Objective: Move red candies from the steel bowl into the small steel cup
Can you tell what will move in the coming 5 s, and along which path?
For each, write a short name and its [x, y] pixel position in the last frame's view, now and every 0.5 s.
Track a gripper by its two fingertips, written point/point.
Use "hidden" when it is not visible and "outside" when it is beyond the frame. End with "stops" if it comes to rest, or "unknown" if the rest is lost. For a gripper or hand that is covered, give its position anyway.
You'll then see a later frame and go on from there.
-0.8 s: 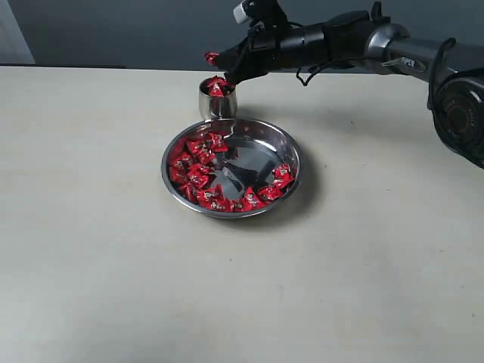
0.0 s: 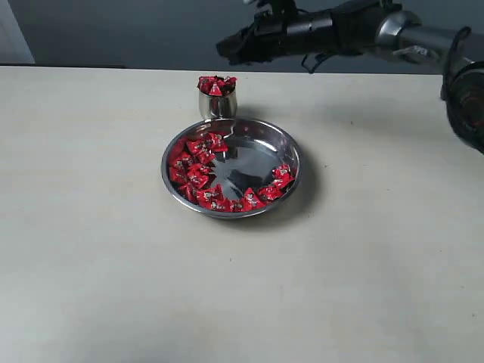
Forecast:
robot's right gripper: [217, 45]/[225, 40] [359, 61]/[359, 61] [351, 178]/[351, 178] [477, 109]/[477, 109] outside outside outside stops

